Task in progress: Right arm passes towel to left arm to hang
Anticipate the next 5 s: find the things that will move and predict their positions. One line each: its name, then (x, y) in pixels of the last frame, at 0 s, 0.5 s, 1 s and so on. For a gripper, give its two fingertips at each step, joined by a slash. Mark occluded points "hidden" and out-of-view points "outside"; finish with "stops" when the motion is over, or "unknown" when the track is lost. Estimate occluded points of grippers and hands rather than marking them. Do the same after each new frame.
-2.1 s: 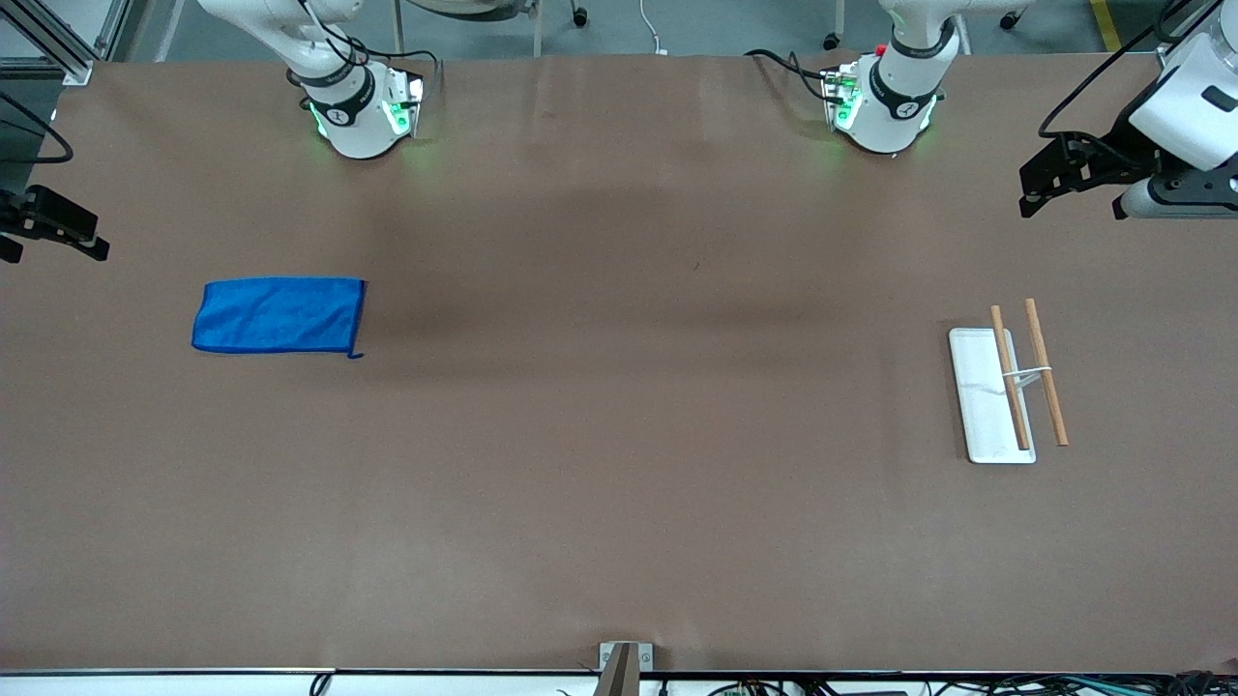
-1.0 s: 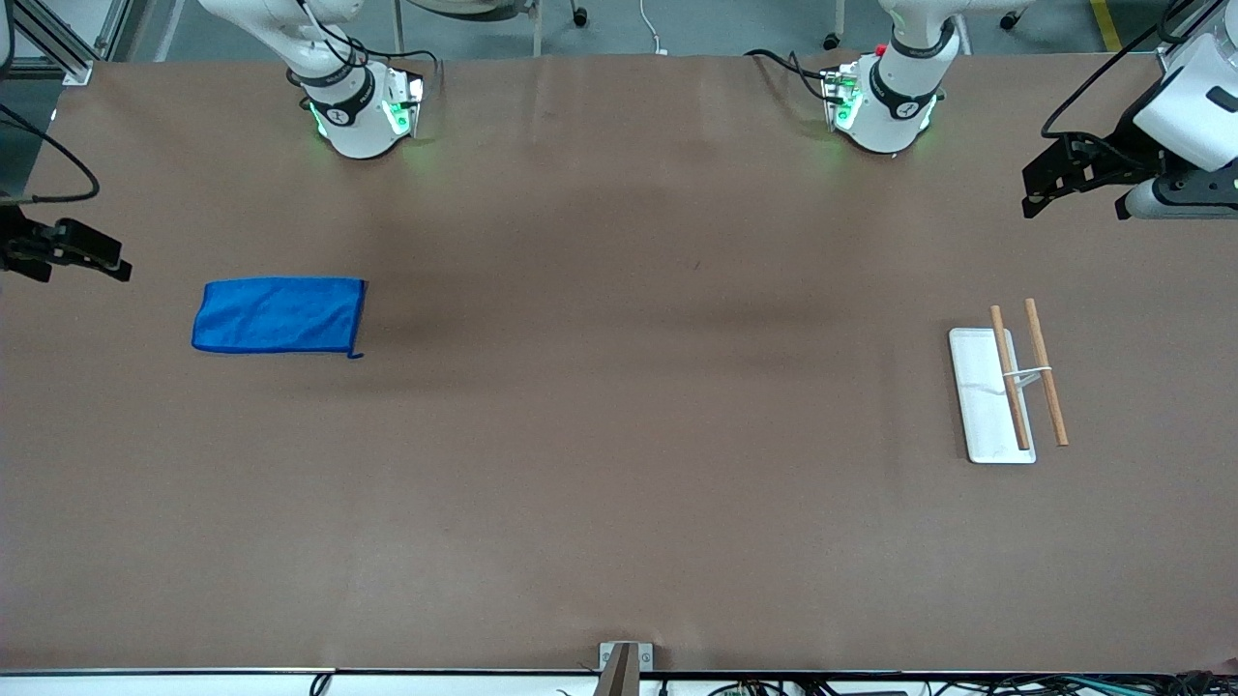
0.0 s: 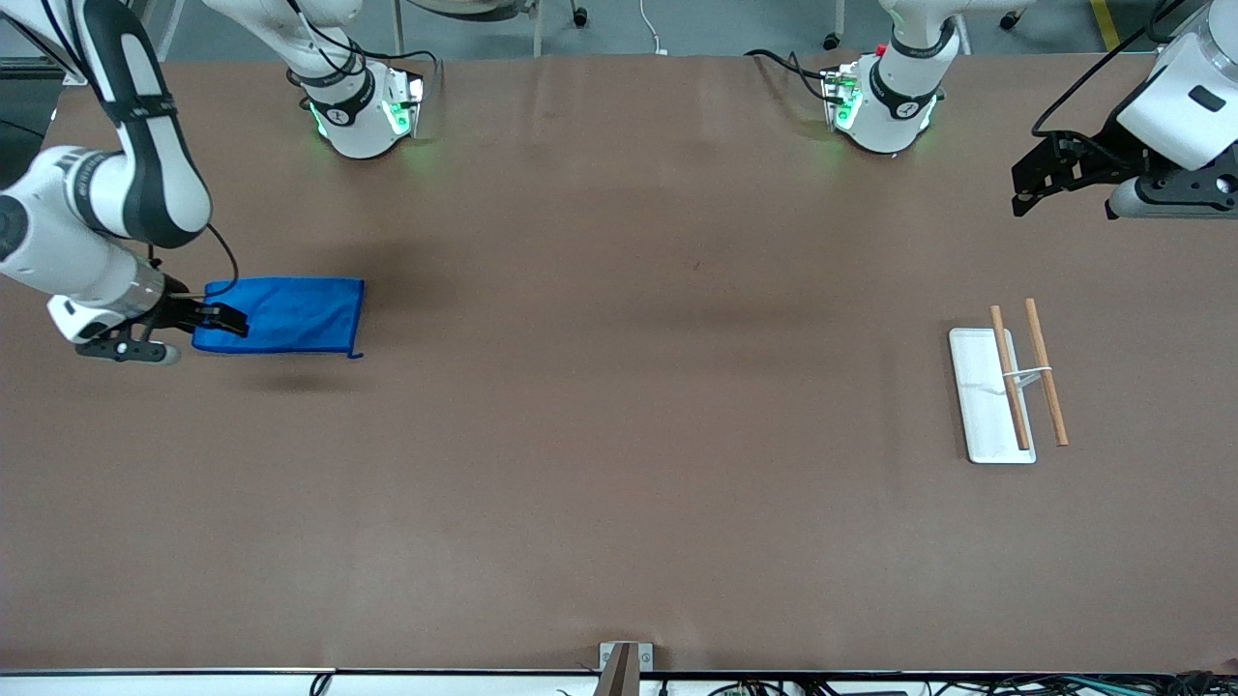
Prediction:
blue towel: (281, 315) (281, 315) (281, 315) (281, 316) (277, 312) (263, 291) (278, 284) (382, 270) (476, 256) (566, 237) (606, 202)
robot's left gripper: (1018, 211)/(1103, 213) (1004, 213)/(1090, 217) (1005, 213)/(1090, 217) (1003, 212)/(1088, 217) (1001, 212)/(1086, 217) (1001, 212)/(1087, 217) (992, 224)/(1075, 230) (895, 241)/(954, 260) (810, 263)/(837, 290) (697, 266)/(704, 296) (675, 249)/(665, 278)
robot's right gripper: (193, 327)/(242, 331) (242, 327)/(285, 330) (260, 314)/(297, 317) (278, 320)/(286, 320) (273, 315)/(274, 315) (228, 282)/(229, 282) (259, 267)/(261, 267) (364, 252)/(365, 251) (458, 235)/(459, 234) (548, 216)/(549, 215) (591, 174)/(592, 173)

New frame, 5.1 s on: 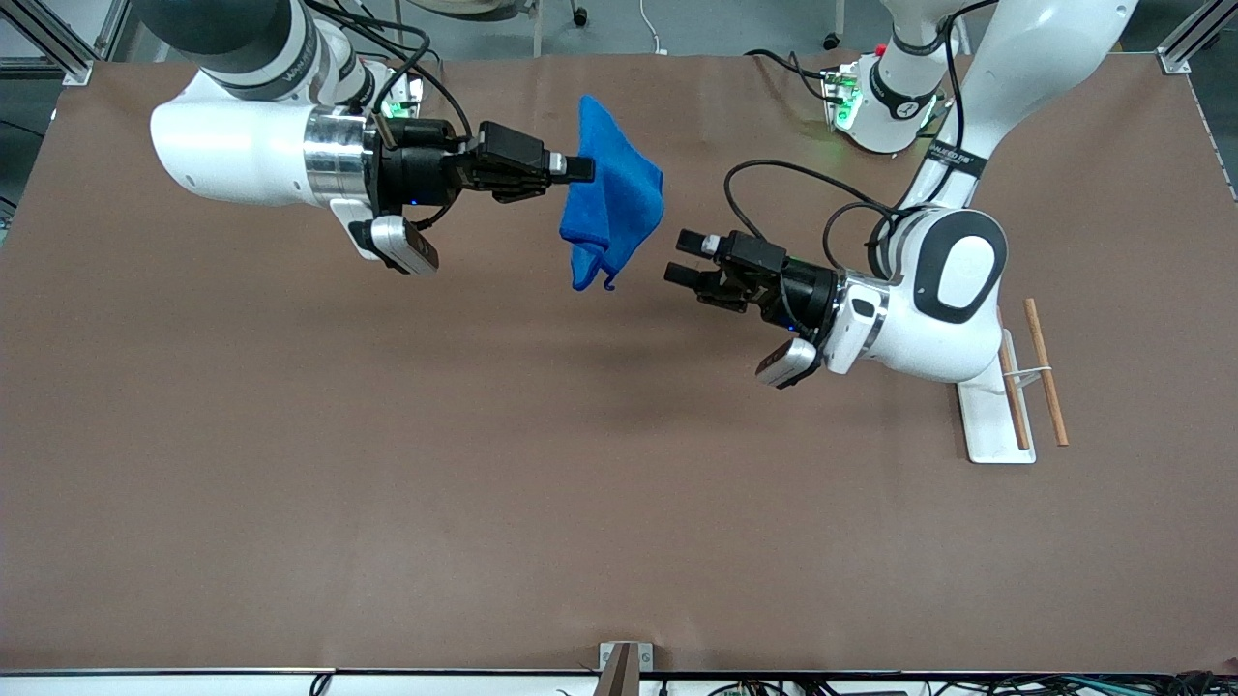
blue towel: (611, 195) (639, 205) (642, 205) (648, 215) (654, 227) (660, 239) (739, 302) (818, 346) (893, 363) (968, 374) (1006, 372)
robot's left gripper: (678, 241)/(666, 270) (698, 207)/(680, 242) (693, 193)/(674, 229) (679, 188)/(664, 216) (673, 206)/(672, 208) (690, 223)/(689, 225) (729, 272)/(729, 273) (823, 323)/(823, 324) (904, 343)/(905, 343) (984, 348)/(985, 348) (1047, 341)/(1048, 341)
robot's right gripper: (595, 171)/(595, 170) (623, 185)/(623, 184) (627, 182)/(627, 181) (637, 185)/(637, 184) (638, 186)/(638, 185) (626, 203)/(628, 189) (530, 281)/(546, 258) (337, 339)/(376, 336) (179, 342)/(236, 350) (118, 309)/(188, 314) (92, 282)/(166, 284)

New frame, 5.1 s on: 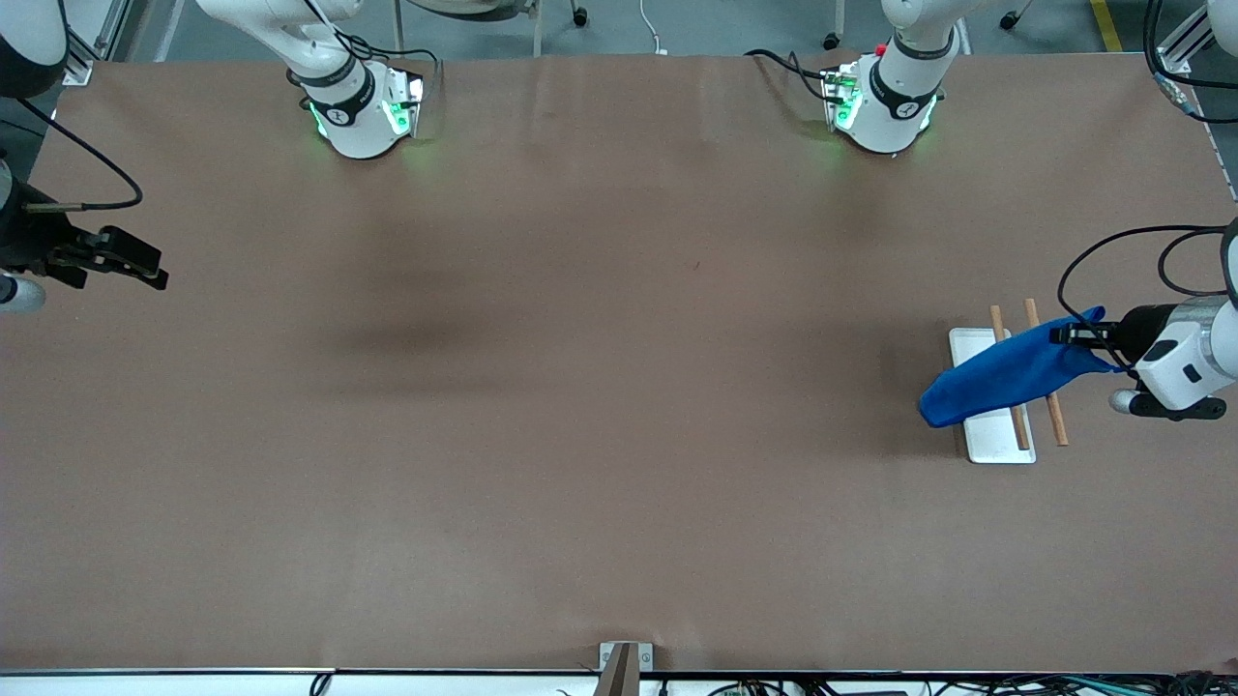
blue towel: (1012, 371) (1024, 372) (1037, 373) (1043, 376) (1047, 380) (1048, 379) (1047, 375) (1045, 375) (1046, 375) (1029, 377) (1010, 378)
robot's left gripper: (1052, 336)/(1054, 336) (1095, 331)/(1097, 331) (1111, 355)/(1112, 356) (1113, 361)/(1115, 361) (1113, 360)/(1115, 360) (1118, 352)/(1119, 352) (1106, 350)/(1116, 352) (1109, 354)/(1120, 355) (1122, 354)/(1123, 355) (1123, 357)/(1133, 359) (1135, 366)/(1176, 374)

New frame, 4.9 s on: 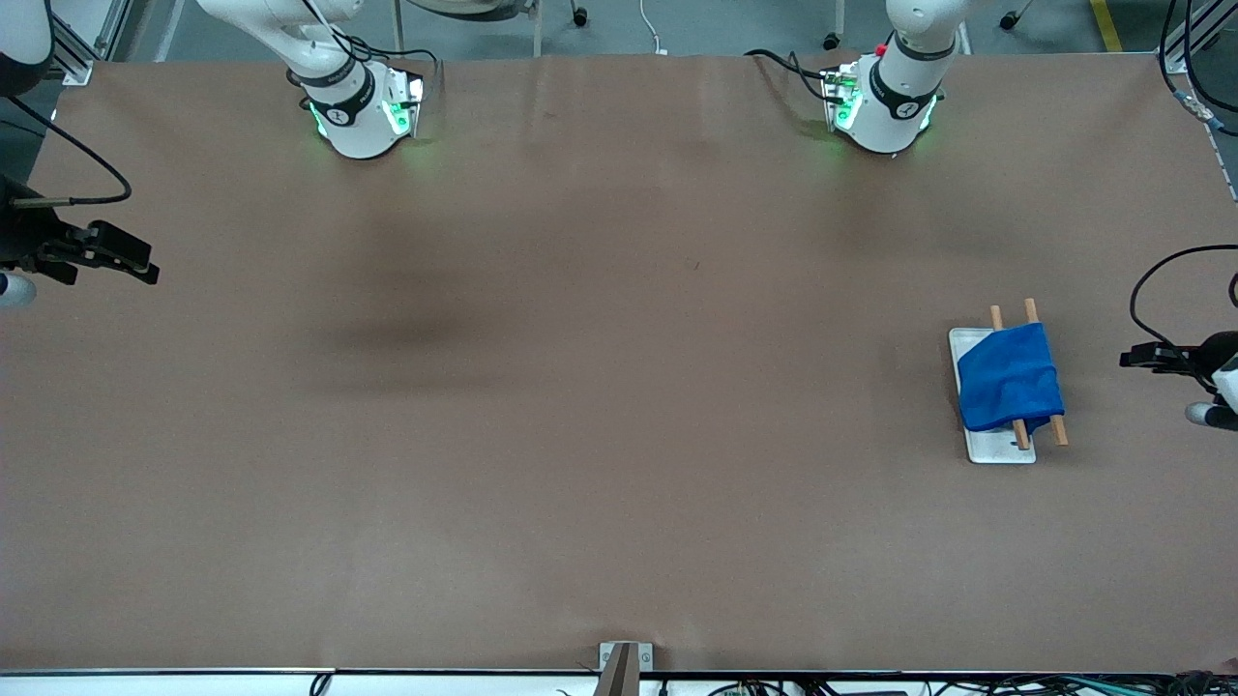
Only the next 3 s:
robot's left gripper: (1126, 361)/(1156, 367) (1134, 378)/(1201, 388) (1097, 363)/(1168, 367) (1071, 330)/(1148, 331) (1067, 311)/(1148, 316) (1056, 236)/(1144, 238) (1036, 206)/(1121, 208)
robot's right gripper: (77, 277)/(152, 276) (76, 277)/(152, 276) (58, 276)/(137, 275) stops

